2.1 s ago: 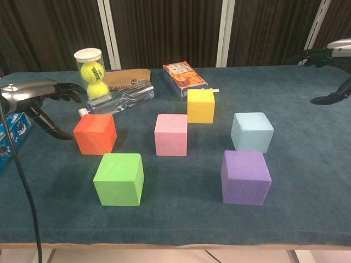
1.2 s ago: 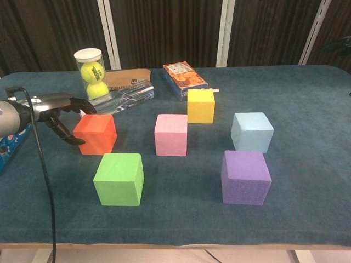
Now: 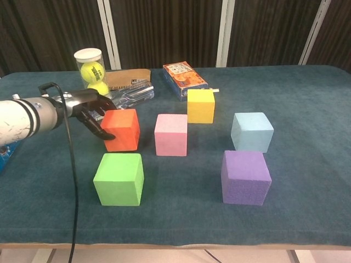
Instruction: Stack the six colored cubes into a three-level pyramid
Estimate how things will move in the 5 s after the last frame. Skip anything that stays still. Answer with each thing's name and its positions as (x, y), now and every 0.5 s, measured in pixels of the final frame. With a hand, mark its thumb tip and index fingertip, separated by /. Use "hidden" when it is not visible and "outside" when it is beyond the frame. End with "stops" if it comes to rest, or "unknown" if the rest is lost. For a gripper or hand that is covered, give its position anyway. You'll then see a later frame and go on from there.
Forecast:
orange cube: (121, 130) (133, 134) stops
left hand: (115, 137)/(117, 111) (128, 141)/(130, 116) (129, 144)/(131, 117) (128, 146)/(131, 117) (94, 132)/(99, 101) (11, 100)/(17, 63) outside outside outside outside outside
right hand: outside outside outside outside outside (350, 82)/(326, 42) (257, 110)/(241, 73) (204, 131)/(189, 96) (181, 137)/(172, 107) (176, 138)/(170, 112) (176, 136)/(168, 112)

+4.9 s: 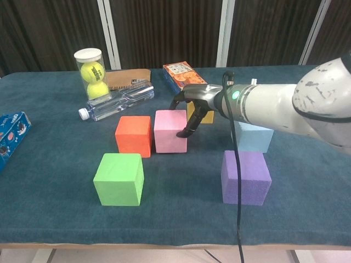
pink cube: (171, 131) (165, 135) (161, 135) stops
light blue cube: (252, 132) (252, 132) (252, 132) (252, 132) (252, 132) (252, 132) (252, 132) (251, 132) (245, 130) (223, 124) (206, 128)
right hand: (177, 135)/(169, 111) (170, 139)/(164, 115) (166, 139)/(161, 115) (164, 140)/(159, 115) (169, 137)/(162, 108) (203, 126)/(189, 89) (266, 121)/(250, 85) (266, 136)/(252, 106) (254, 134)/(245, 110) (231, 127)/(224, 103) (214, 130)/(208, 108)

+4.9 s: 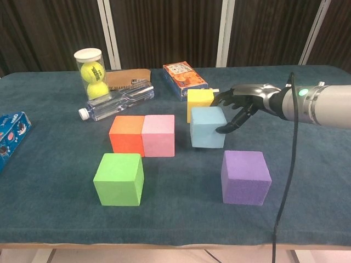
light blue cube: (208, 127) (200, 129) (197, 132) (203, 131) (200, 131) (195, 129) (194, 133) (189, 133) stops
right hand: (216, 130)/(210, 107) (207, 132)/(202, 110) (204, 136)/(199, 112) (211, 135)/(205, 110) (208, 135)/(203, 111) (201, 131)/(198, 109) (201, 136)/(197, 113) (196, 136)/(192, 113) (194, 139)/(191, 115) (196, 140)/(191, 112) (211, 131)/(203, 99)

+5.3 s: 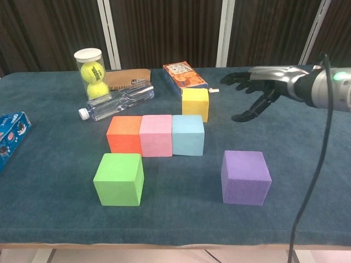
left hand: outside outside outside outside outside outside outside outside (42, 201)/(65, 135) (82, 199)/(100, 141) (101, 197)/(116, 146)
right hand: (232, 118)/(220, 82) (258, 113)/(239, 111) (239, 122)/(220, 129) (224, 125)/(206, 131) (219, 126)/(203, 133) (224, 127)/(208, 127) (264, 107)/(246, 88) (314, 67)/(294, 36) (327, 47)/(308, 25) (330, 47)/(312, 27) (332, 51)/(313, 31)

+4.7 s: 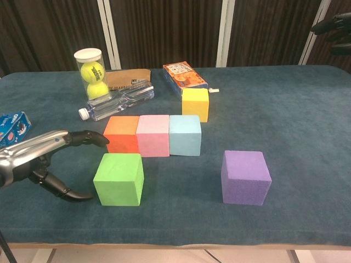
green cube: (120, 180) (120, 180) (120, 180) (115, 163) (96, 112) (115, 96) (129, 90) (138, 100) (144, 107) (141, 108) (139, 108)
left hand: (93, 197)/(109, 142) (107, 197)/(121, 149) (114, 196)/(124, 153) (110, 178)/(115, 136) (91, 126)/(93, 84) (111, 104)/(111, 72) (127, 96)/(125, 69) (135, 107)/(136, 78) (139, 114)/(144, 84) (137, 114)/(140, 86) (137, 114)/(138, 87)
right hand: (331, 50)/(312, 30) (332, 51)/(314, 31) (336, 52)/(318, 33) (341, 50)/(323, 32) (346, 42)/(327, 26) (348, 37)/(328, 22) (350, 36)/(330, 22) (350, 40)/(332, 26) (350, 41)/(334, 26) stops

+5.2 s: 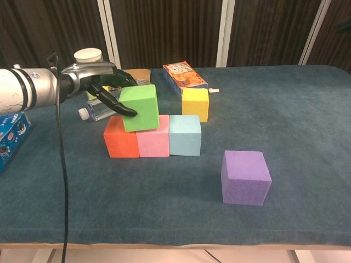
purple cube: (245, 178) (245, 178) (245, 178) (245, 178) (245, 178) (245, 178) (245, 178) (245, 178) (245, 176) (246, 163) (266, 120)
left hand: (137, 114)/(138, 87) (135, 117)/(139, 88) (134, 119)/(139, 89) (131, 117)/(138, 85) (92, 100)/(102, 65) (5, 85)/(18, 44) outside outside outside outside outside
right hand: (350, 43)/(336, 27) (350, 43)/(336, 28) (350, 44)/(336, 28) (350, 44)/(338, 28) (350, 50)/(339, 31) (336, 90)/(319, 60) (304, 142)/(285, 105) (284, 172)/(265, 132) (268, 182)/(255, 142) (267, 169)/(261, 140) (290, 127)/(280, 93)

